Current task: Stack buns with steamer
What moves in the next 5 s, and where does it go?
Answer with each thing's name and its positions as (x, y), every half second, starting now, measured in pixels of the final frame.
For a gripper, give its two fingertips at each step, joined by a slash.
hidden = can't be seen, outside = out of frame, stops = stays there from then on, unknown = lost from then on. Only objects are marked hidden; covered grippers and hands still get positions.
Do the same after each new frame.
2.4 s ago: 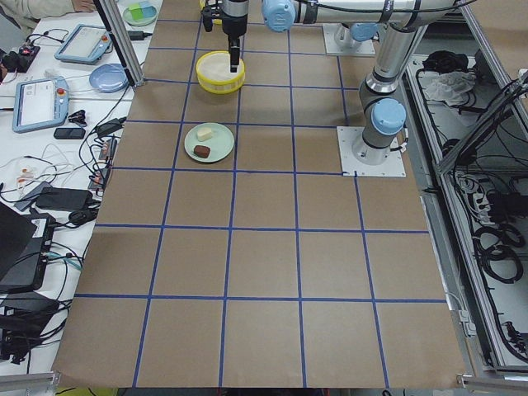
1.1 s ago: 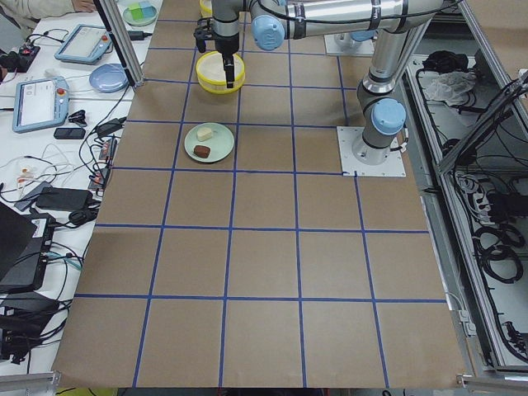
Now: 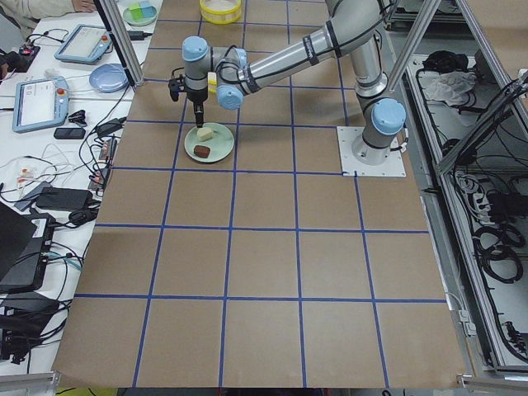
pale cream bun: (205, 134) (205, 134) (203, 131) (199, 121) (205, 97) (212, 74) hidden hidden hidden hidden hidden
yellow steamer tier: (220, 7) (220, 7) (220, 7) (221, 7) (222, 5) (223, 3) (223, 1) (222, 0) (220, 10) (218, 24) (216, 39)
left gripper: (200, 128)/(200, 120) (201, 136)/(202, 127) (200, 138)/(202, 129) (196, 124)/(198, 118) (204, 100)/(205, 94) (212, 76)/(212, 71) (217, 79)/(219, 73) (222, 82)/(223, 76) (215, 99)/(217, 92) (204, 121)/(206, 115) (196, 142)/(198, 134)

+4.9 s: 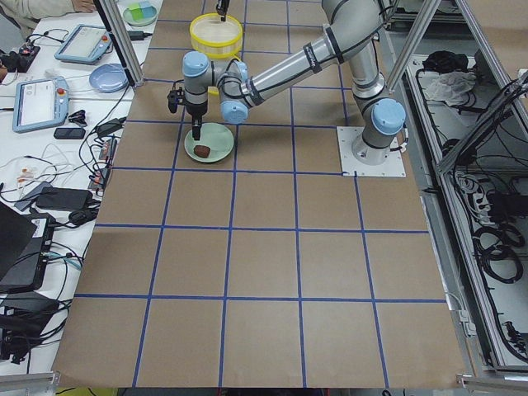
brown bun: (201, 151) (201, 151) (201, 151) (200, 151) (193, 147) (189, 142) (186, 138) (187, 131) (188, 123) (195, 98) (206, 67)
yellow steamer tier: (216, 36) (217, 49) (218, 58) (220, 61) (219, 60) (218, 61) (218, 62) (218, 63) (218, 64) stops
left gripper: (196, 140)/(197, 133) (198, 152)/(201, 142) (200, 158)/(203, 148) (199, 155)/(201, 148) (192, 151)/(194, 143) (189, 146)/(191, 139) (186, 141)/(188, 134) (187, 134)/(188, 126) (188, 126)/(189, 119) (196, 102)/(197, 94) (207, 71)/(207, 64)
right gripper: (223, 21)/(224, 18) (225, 34)/(225, 30) (227, 43)/(227, 39) (228, 45)/(229, 42) (227, 45)/(228, 41) (227, 45)/(227, 42) (227, 45)/(227, 42) (225, 45)/(225, 41) (223, 44)/(224, 39) outside outside

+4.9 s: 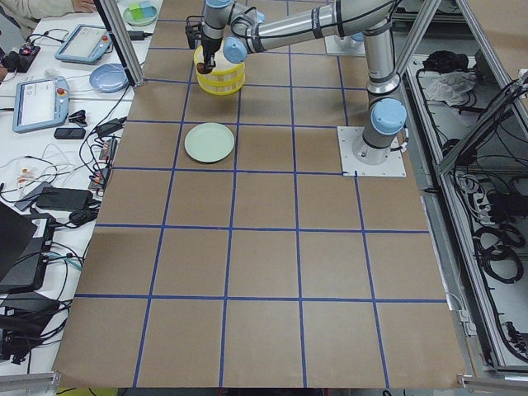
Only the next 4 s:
brown bun: (205, 68) (210, 67) (216, 66) (222, 65) stops
left gripper: (205, 71)/(206, 64) (212, 71)/(213, 64) (219, 71)/(219, 64) (226, 71)/(225, 64) (224, 79)/(223, 72) (220, 88)/(220, 81) (221, 91)/(221, 84) (228, 83)/(229, 76) (235, 75)/(236, 69)

